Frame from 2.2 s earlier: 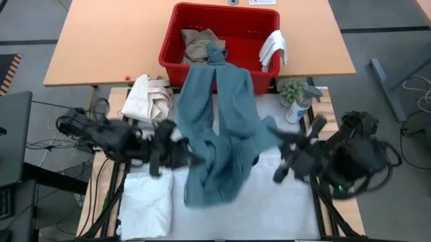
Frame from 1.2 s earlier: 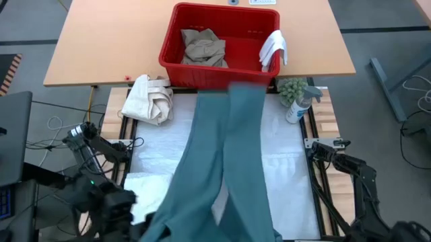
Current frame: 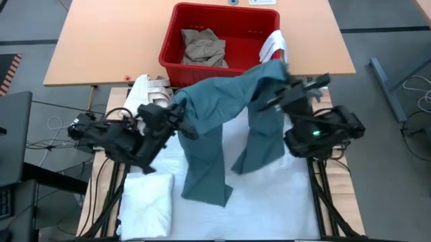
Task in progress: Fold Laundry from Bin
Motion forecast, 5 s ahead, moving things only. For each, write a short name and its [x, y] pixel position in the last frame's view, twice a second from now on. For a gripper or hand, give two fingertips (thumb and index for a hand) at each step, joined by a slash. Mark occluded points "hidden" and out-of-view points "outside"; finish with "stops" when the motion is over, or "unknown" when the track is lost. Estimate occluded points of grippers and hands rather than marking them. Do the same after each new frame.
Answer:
teal pants: [226, 129] [225, 134] [224, 139] [223, 144] [220, 155] [222, 169] [225, 184] [223, 169] [222, 154] [221, 158] [226, 171]
robot's left gripper: [182, 97]/[182, 97] [180, 131]/[180, 131] [161, 169]/[161, 169] [179, 107]/[179, 107] [185, 121]/[185, 121] [177, 170]/[178, 170] [184, 195]/[184, 195] [205, 83]/[205, 84] [183, 126]/[183, 126] [185, 181]/[185, 181] [172, 204]/[173, 211]
robot's right gripper: [278, 64]/[280, 63] [278, 117]/[279, 116] [301, 173]/[302, 171] [267, 80]/[269, 79] [256, 113]/[257, 113] [267, 172]/[268, 172] [259, 179]/[259, 178] [262, 73]/[263, 72] [250, 158]/[250, 157] [251, 203]/[251, 202] [267, 241]/[266, 234]

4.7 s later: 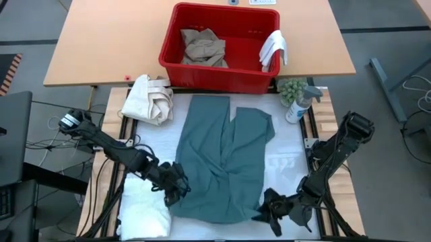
teal pants: [222, 163] [228, 176] [228, 176] [228, 176] [228, 176] [228, 176] [228, 176] [228, 179] [228, 182] stops
robot's left gripper: [180, 191]/[181, 193] [171, 208]/[172, 217] [182, 177]/[189, 179] [185, 172]/[193, 173] [184, 169]/[192, 170] [185, 171]/[193, 171] [192, 173]/[193, 173] [205, 173]/[205, 173] [167, 157]/[167, 157] [179, 171]/[179, 171] [181, 168]/[183, 170]
robot's right gripper: [251, 220]/[251, 215] [283, 241]/[283, 233] [275, 214]/[277, 207] [268, 206]/[269, 198] [266, 204]/[267, 196] [266, 204]/[267, 195] [266, 204]/[267, 195] [266, 204]/[267, 195] [263, 201]/[265, 192] [246, 169]/[248, 161] [222, 122]/[224, 114]

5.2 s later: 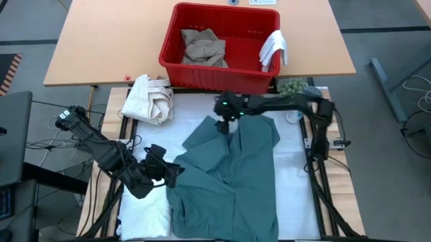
teal pants: [226, 183] [226, 183] [226, 177] [236, 168] stops
robot's left gripper: [181, 166]/[185, 169] [181, 161]/[186, 165] [182, 154]/[188, 159] [182, 151]/[188, 156] [179, 188]/[185, 194] [179, 195]/[181, 202] [185, 188]/[187, 198] [186, 189]/[186, 199] [186, 191]/[185, 200] [187, 191]/[187, 195] [183, 174]/[183, 174]
robot's right gripper: [213, 126]/[216, 116] [211, 122]/[213, 111] [227, 101]/[227, 101] [262, 72]/[263, 70] [275, 58]/[283, 50] [270, 63]/[278, 55] [272, 65]/[279, 57] stops

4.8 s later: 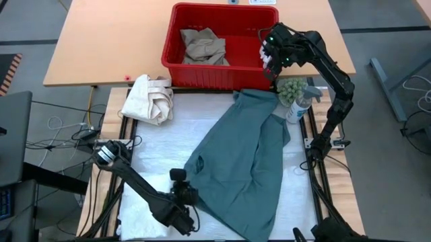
teal pants: [240, 166] [233, 164] [227, 161] [225, 161] [225, 161] [225, 161] [225, 161] [226, 158] [227, 152] [221, 149] [213, 165]
red plastic bin: [222, 47] [222, 47] [222, 47] [222, 47] [222, 47] [223, 46] [224, 44] [226, 44] [230, 45] stops
small white cloth: [273, 45] [273, 45] [273, 45] [273, 45] [273, 45] [273, 43] [273, 39] [275, 37] [279, 34] [277, 38] [277, 38]
human hand: outside outside [253, 241]/[249, 235] [257, 238]/[252, 225] [263, 230]/[258, 214] [263, 225]/[257, 209] [264, 223]/[259, 208] [275, 231]/[272, 217] [296, 240]/[297, 230] outside outside
robot's left gripper: [188, 180]/[188, 181] [164, 167]/[164, 167] [163, 153]/[163, 153] [160, 156]/[160, 156] [162, 154]/[162, 154] [161, 155]/[161, 155] [160, 156]/[160, 156] [167, 155]/[167, 155] [173, 150]/[173, 150] [162, 142]/[162, 142] [154, 177]/[154, 177]
robot's right gripper: [273, 68]/[280, 59] [263, 81]/[268, 73] [233, 107]/[231, 97] [235, 113]/[233, 105] [239, 102]/[237, 94] [240, 100]/[237, 93] [243, 99]/[241, 94] [245, 86]/[244, 86] [269, 74]/[269, 74] [274, 85]/[275, 85] [286, 126]/[286, 126]

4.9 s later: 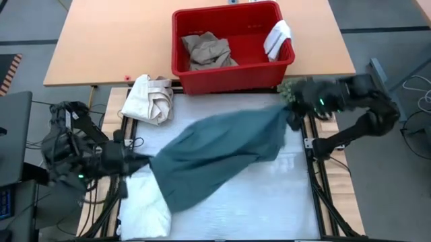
teal pants: [214, 153] [209, 196] [205, 164] [207, 161] [209, 158] [209, 158] [209, 158] [209, 158] [211, 155] [213, 152] [215, 149]
robot's left gripper: [154, 160]/[154, 160] [135, 184]/[135, 184] [148, 113]/[148, 113] [159, 126]/[159, 126] [170, 109]/[172, 110] [160, 104]/[165, 106] [175, 97]/[179, 100] [191, 122]/[192, 124] [189, 126]/[190, 128] [185, 126]/[186, 127] [176, 122]/[178, 124]
robot's right gripper: [282, 108]/[283, 108] [288, 163]/[288, 162] [274, 121]/[274, 121] [283, 120]/[283, 120] [280, 105]/[283, 104] [280, 103]/[286, 99] [246, 113]/[249, 109] [231, 120]/[232, 114] [229, 116]/[229, 110] [228, 106]/[228, 105] [234, 103]/[235, 101]

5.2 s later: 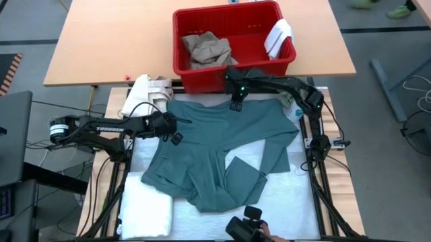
human hand: [264, 237]/[263, 225] [281, 237]/[281, 224] [277, 241]/[279, 234] outside outside outside outside outside outside outside outside
robot's left gripper: [176, 126]/[177, 127] [166, 129]/[168, 130] [167, 132]/[174, 134] [170, 136]/[176, 138] [174, 137]/[174, 137] [176, 137]/[178, 138] [169, 124]/[176, 128] [176, 127]/[183, 130] [180, 126]/[182, 127] [176, 124]/[176, 124] [168, 125]/[171, 127]
robot's right gripper: [235, 99]/[236, 96] [241, 81]/[245, 74] [237, 85]/[241, 77] [237, 89]/[239, 82] [237, 96]/[239, 88] [238, 99]/[240, 91] [238, 100]/[240, 91] [238, 99]/[240, 91] [238, 99]/[240, 91] [238, 98]/[240, 91] [243, 108]/[244, 101]

